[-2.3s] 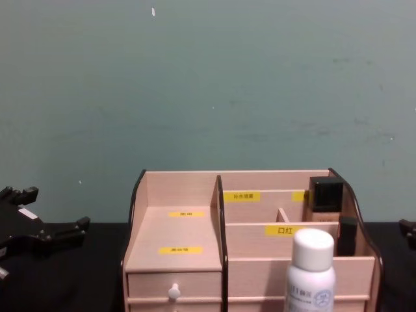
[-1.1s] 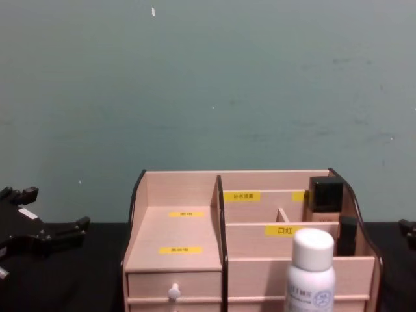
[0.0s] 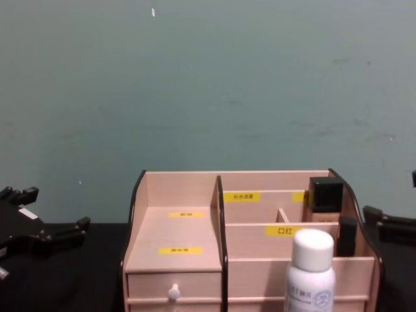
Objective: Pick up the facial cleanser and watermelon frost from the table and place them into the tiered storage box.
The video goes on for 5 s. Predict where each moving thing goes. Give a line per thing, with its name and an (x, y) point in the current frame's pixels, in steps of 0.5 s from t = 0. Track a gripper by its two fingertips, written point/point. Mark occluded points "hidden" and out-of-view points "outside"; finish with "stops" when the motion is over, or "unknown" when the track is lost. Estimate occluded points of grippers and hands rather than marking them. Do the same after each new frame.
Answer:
white spray bottle: (309, 302) (309, 302) (309, 302) (309, 302) (309, 302) (309, 302) (309, 302) (309, 299) (308, 294) (307, 289) (295, 190)
robot's right gripper: (367, 218)/(415, 182) (320, 244)/(368, 208) (310, 282)/(357, 250) (294, 305)/(339, 270) (285, 309)/(330, 275) outside/(320, 281) outside/(310, 289) outside/(308, 289) (276, 311)/(302, 292) (272, 300)/(297, 283) (258, 200)/(284, 185)

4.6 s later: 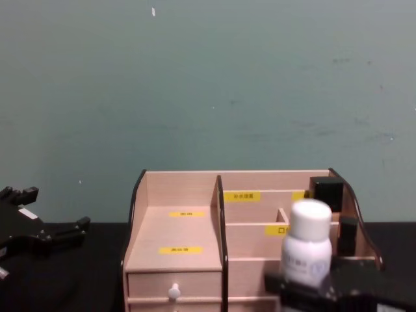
white spray bottle: (305, 274) (296, 177) (294, 128) (277, 128) (261, 144) (254, 154) (255, 157) (255, 160) (254, 166) (256, 173) (258, 182)
robot's right gripper: (269, 286)/(294, 269) (257, 183)/(283, 170) (262, 134)/(288, 124) (244, 136)/(269, 127) (229, 156)/(252, 147) (225, 165)/(248, 155) (226, 165)/(249, 156) (227, 169)/(250, 159) (226, 173)/(248, 164) (230, 181)/(251, 173) (232, 188)/(253, 179)

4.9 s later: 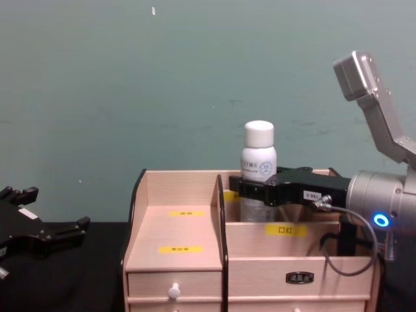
white spray bottle: (259, 181) (255, 187) (254, 193) (254, 194) (254, 200) (252, 201) stops
robot's right gripper: (232, 188)/(253, 179) (228, 195)/(249, 186) (226, 203)/(247, 194) (226, 205)/(247, 196) (222, 202)/(257, 187) (228, 166)/(264, 148) (239, 125)/(276, 109) (274, 120)/(312, 103) (284, 196)/(316, 175) (212, 310)/(258, 262) outside/(255, 259)

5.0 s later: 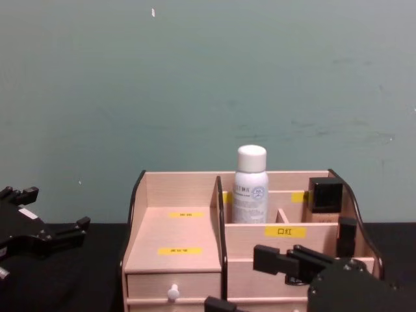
robot's right gripper: outside/(255, 259) (241, 302)/(283, 250) (242, 301)/(284, 249) (252, 304)/(292, 255) outside/(333, 306) outside outside outside outside outside outside

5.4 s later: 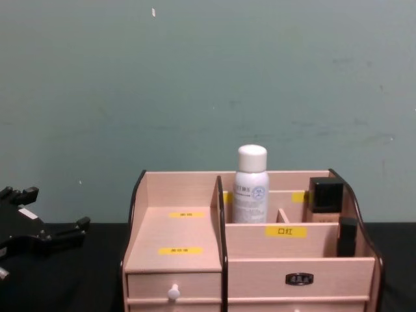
robot's right gripper: outside outside outside outside outside outside outside outside outside (232, 307)/(263, 281) (202, 248)/(235, 231)

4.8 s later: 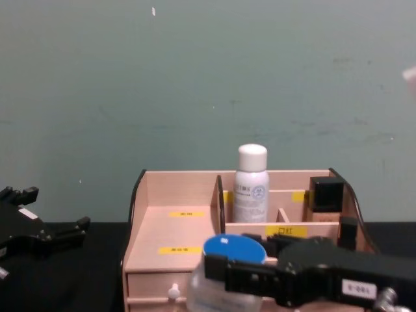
translucent jar with blue lid: (228, 279) (219, 240) (213, 218) (203, 207) (183, 211) (174, 220) (162, 237) (166, 238) (173, 232) (176, 228) (178, 228)
robot's right gripper: (209, 269)/(241, 249) (201, 226)/(234, 213) (195, 208)/(225, 198) (188, 196)/(216, 187) (167, 199)/(196, 190) (157, 207)/(187, 198) (137, 231)/(171, 218) (147, 229)/(181, 216) (152, 222)/(185, 210) (156, 219)/(189, 208) (158, 219)/(191, 208)

